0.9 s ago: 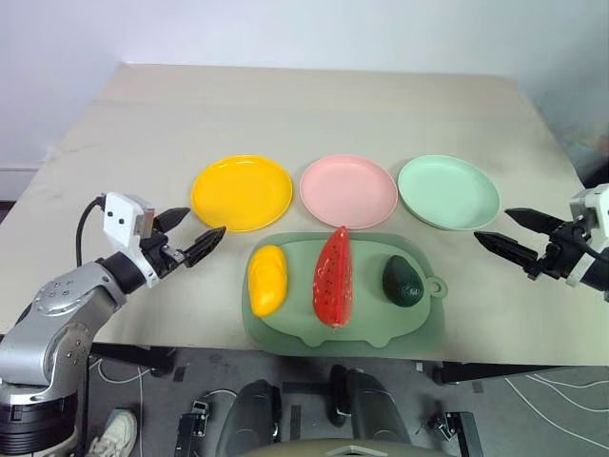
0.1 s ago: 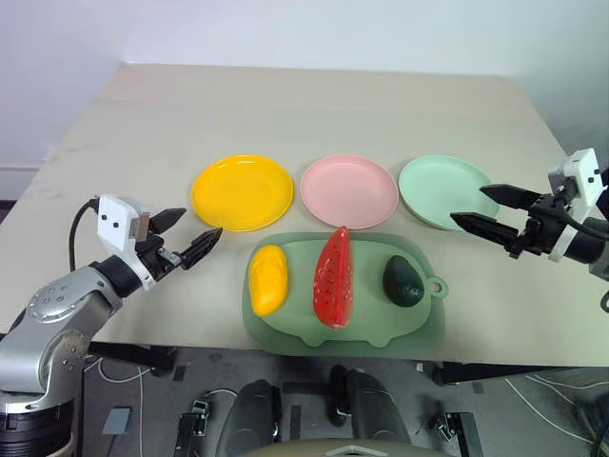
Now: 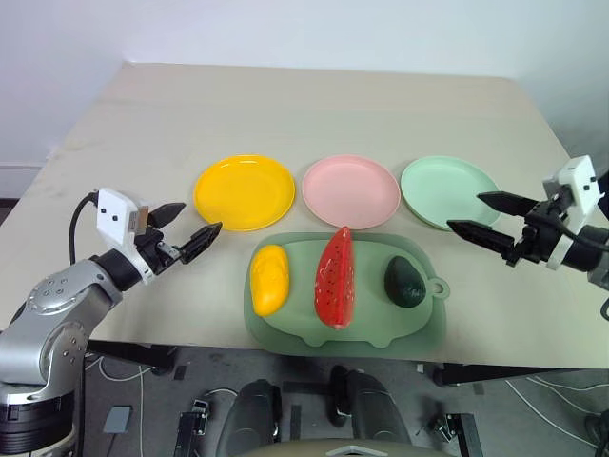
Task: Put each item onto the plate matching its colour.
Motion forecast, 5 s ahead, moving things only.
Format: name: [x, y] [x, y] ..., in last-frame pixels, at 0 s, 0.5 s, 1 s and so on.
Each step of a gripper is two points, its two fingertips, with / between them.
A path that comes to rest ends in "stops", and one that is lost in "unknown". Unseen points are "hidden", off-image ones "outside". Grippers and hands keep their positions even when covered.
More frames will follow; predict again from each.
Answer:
dark green avocado: [403, 281] [403, 281] [403, 281] [403, 281] [400, 279] [444, 206] [447, 188] [442, 185] [448, 186] stops
red watermelon slice: [334, 278] [334, 278] [334, 278] [334, 278] [334, 278] [334, 278] [334, 278] [334, 278] [339, 282] [360, 287] [368, 211]
left gripper: [223, 222]/[186, 203] [230, 221]/[195, 202] [236, 220]/[204, 202] [233, 220]/[199, 202] [230, 220]/[195, 203] [227, 216]/[191, 198] [226, 217]/[189, 198] [227, 217]/[190, 198] [234, 218]/[200, 199] stops
right gripper: [446, 222]/[477, 195] [418, 250]/[451, 226] [390, 277]/[425, 257] [379, 291]/[382, 260] [377, 285]/[368, 259] [429, 217]/[423, 193] [437, 187]/[454, 163] [404, 187]/[439, 165] [339, 258]/[367, 233] [342, 287]/[361, 258] [352, 215]/[367, 185]

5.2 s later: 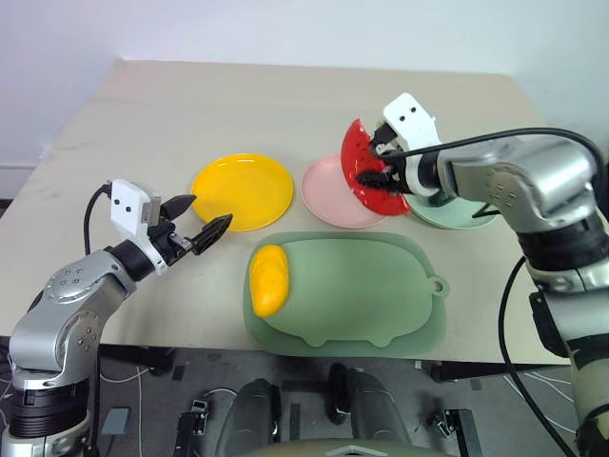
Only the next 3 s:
yellow mango: [268, 280] [268, 280] [268, 280] [270, 280] [272, 278] [257, 241] [236, 189]
left gripper: [233, 214]/[197, 195] [249, 222]/[211, 205] [270, 233]/[231, 219] [290, 249]/[251, 239] [297, 269]/[263, 262] [280, 230]/[250, 223] [255, 177]/[228, 169]
right gripper: [355, 177]/[369, 148] [359, 186]/[372, 154] [366, 197]/[384, 160] [370, 205]/[392, 166] [365, 206]/[389, 167] [360, 209]/[385, 169] [356, 210]/[381, 170]

